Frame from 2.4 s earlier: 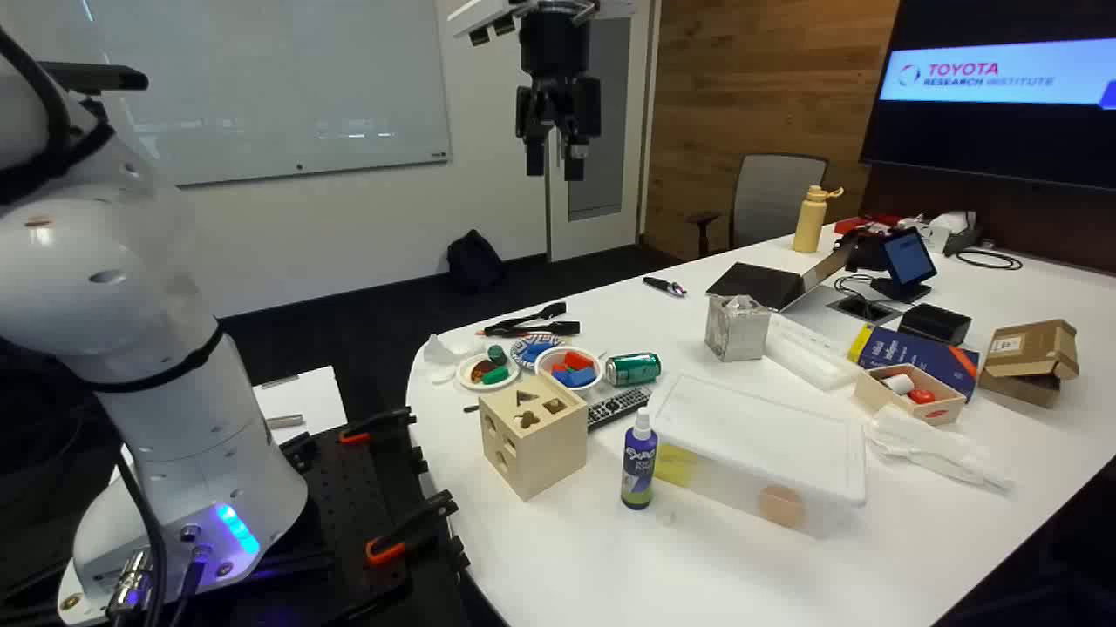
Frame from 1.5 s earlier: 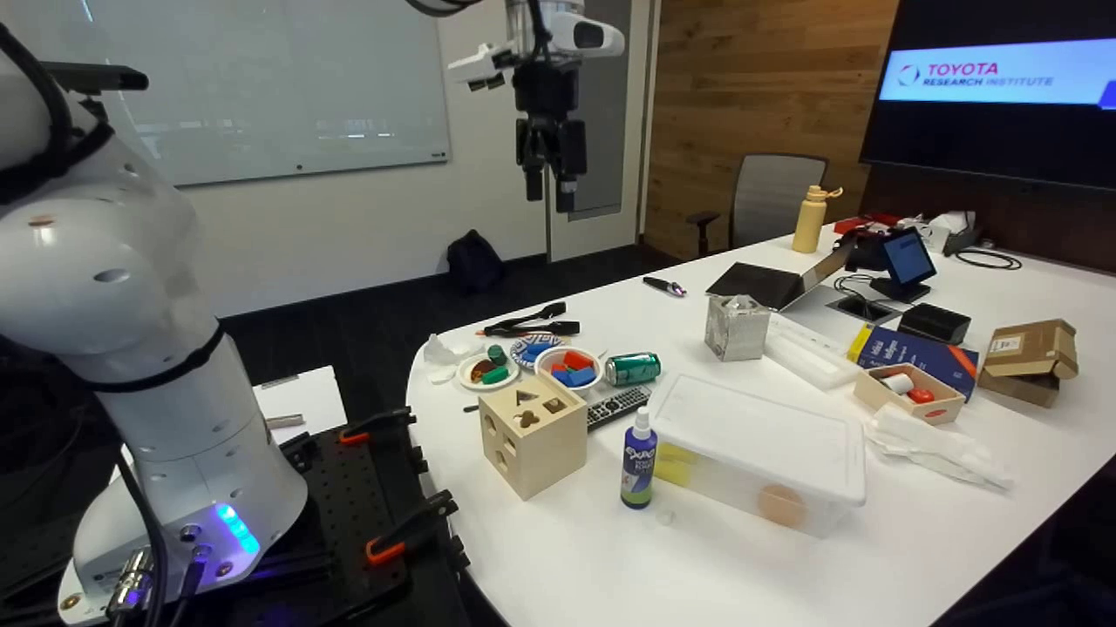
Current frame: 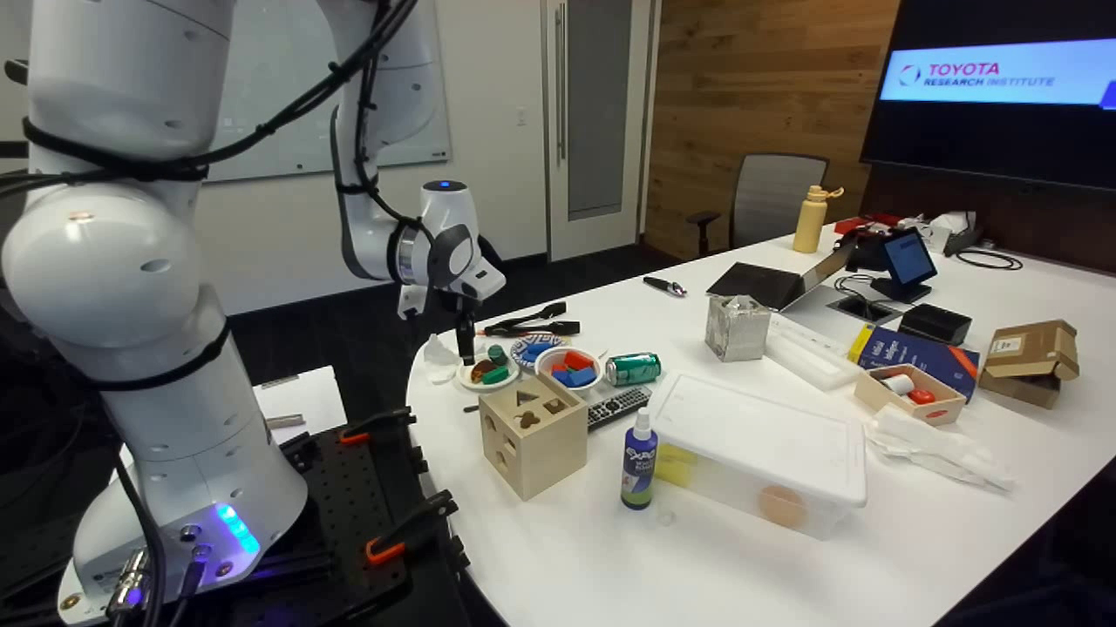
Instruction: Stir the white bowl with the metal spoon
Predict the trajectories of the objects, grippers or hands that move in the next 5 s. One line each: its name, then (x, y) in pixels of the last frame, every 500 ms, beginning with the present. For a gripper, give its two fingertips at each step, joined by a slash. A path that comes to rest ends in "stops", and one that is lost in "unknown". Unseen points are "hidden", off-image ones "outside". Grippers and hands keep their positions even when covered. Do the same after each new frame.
metal spoon: (500, 401) (500, 401) (500, 401) (500, 401) (501, 399) (502, 396) (506, 390) (516, 372) (502, 345) (532, 354) (556, 366)
gripper: (471, 362)/(469, 334) (481, 393)/(480, 363) (488, 406)/(486, 375) (495, 417)/(491, 385) (502, 416)/(498, 389) (502, 408)/(500, 399) (503, 396)/(503, 394) (508, 381)/(508, 379) (484, 353)/(484, 351) (514, 359)/(514, 357) (540, 378)/(539, 376)

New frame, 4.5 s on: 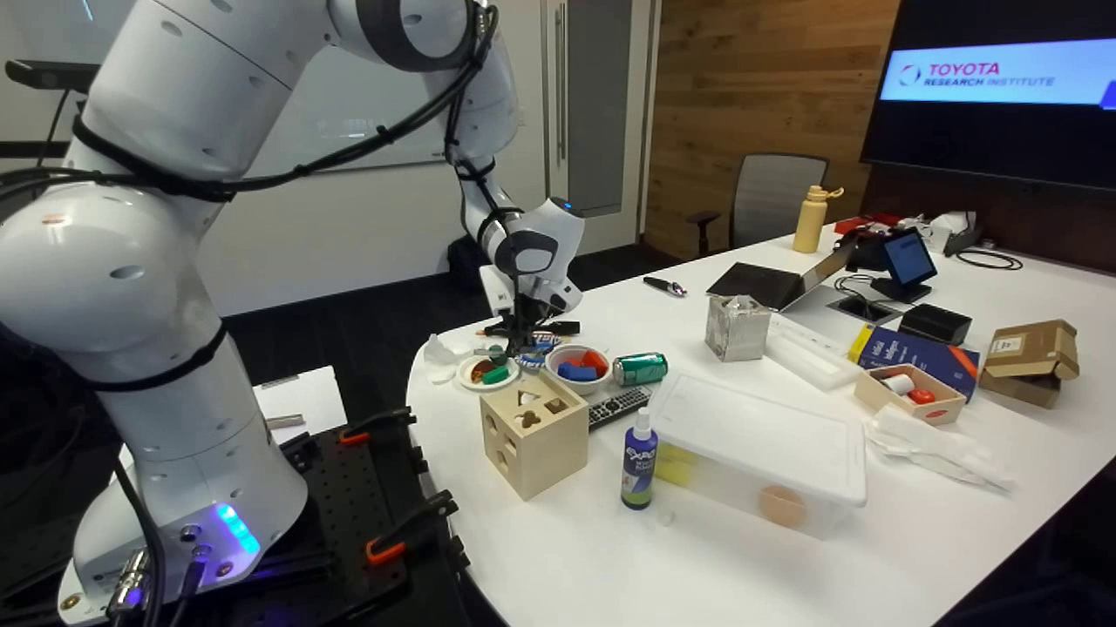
metal spoon: (530, 354) (555, 365) (555, 366) (556, 359) (560, 356) (562, 354) (560, 353) (555, 354) (547, 363) (548, 362) (552, 355)
gripper: (511, 358)/(510, 356) (540, 376)/(539, 375) (542, 379)/(541, 378) (543, 367)/(542, 365) (551, 353)/(550, 352) (555, 366)/(550, 361) (556, 358)/(542, 343) (551, 362)/(534, 342) (539, 372)/(524, 350) (534, 371)/(527, 359) (531, 364)/(531, 364)

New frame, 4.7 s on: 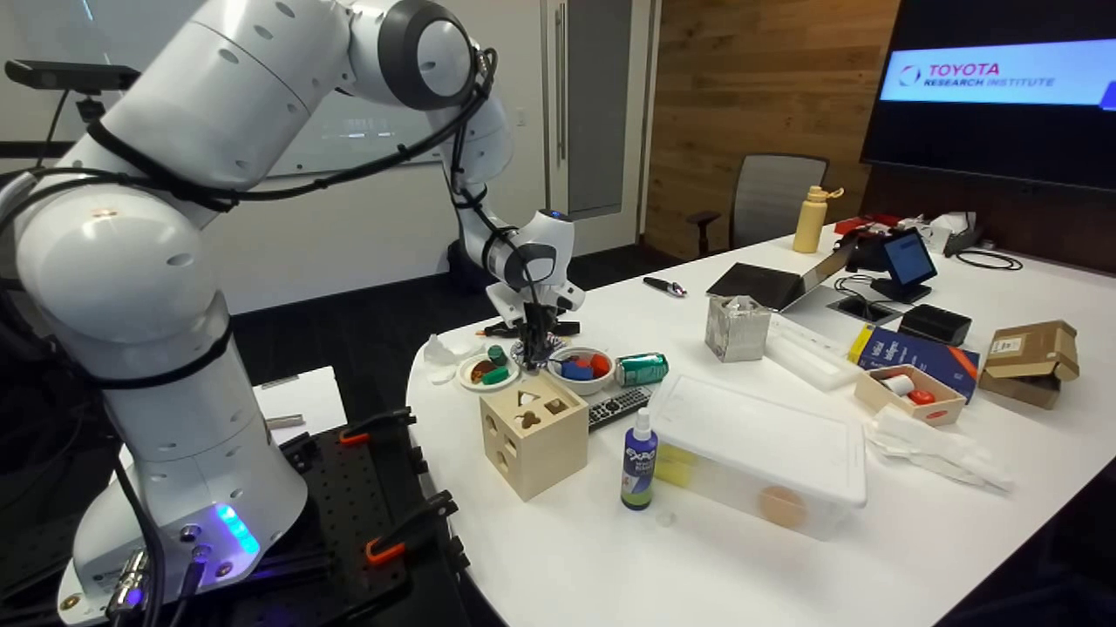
gripper: (533, 369)/(528, 362) (532, 363)/(531, 362) (539, 340)/(539, 339) (538, 355)/(538, 355) (533, 366)/(532, 366) (533, 357)/(532, 356) (541, 355)/(541, 355) (534, 368)/(533, 367) (533, 364)/(533, 364) (542, 357)/(542, 357) (543, 361)/(542, 361)

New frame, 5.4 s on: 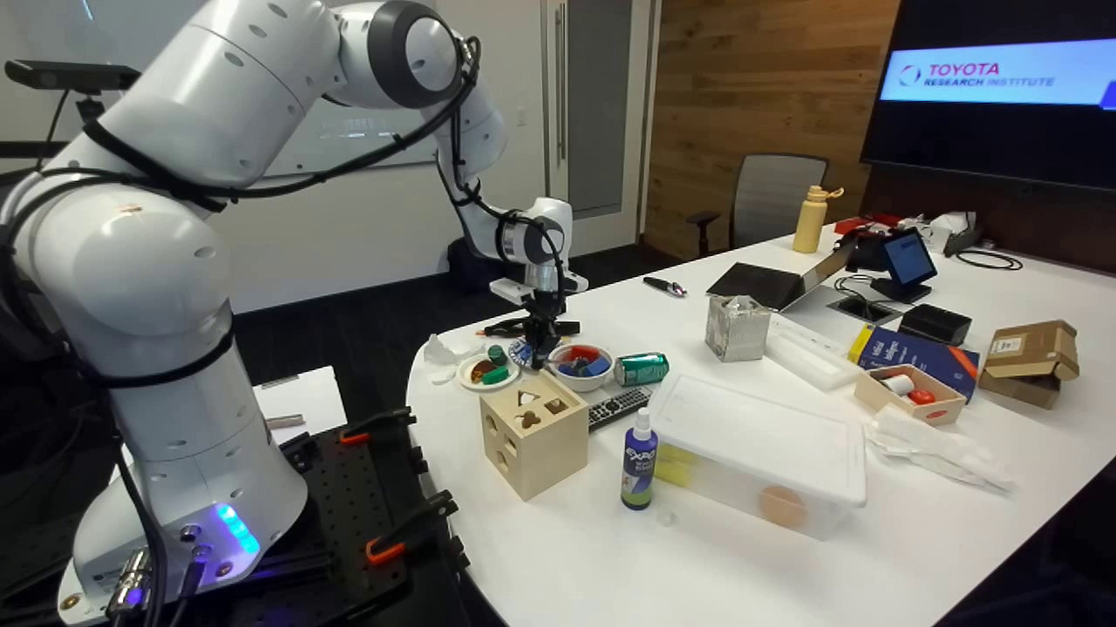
metal spoon: (553, 362) (550, 359) (556, 350) (555, 348) (535, 364) (514, 380) (503, 393) (504, 400) stops
gripper: (538, 369)/(537, 368) (534, 363)/(533, 362) (543, 357)/(542, 356) (540, 347)/(539, 346) (498, 347)/(497, 347) (481, 386)/(481, 386) (490, 406)/(490, 405) (490, 414)/(490, 412) (493, 422)/(491, 408) (514, 393)/(509, 372) (540, 336)/(529, 318)

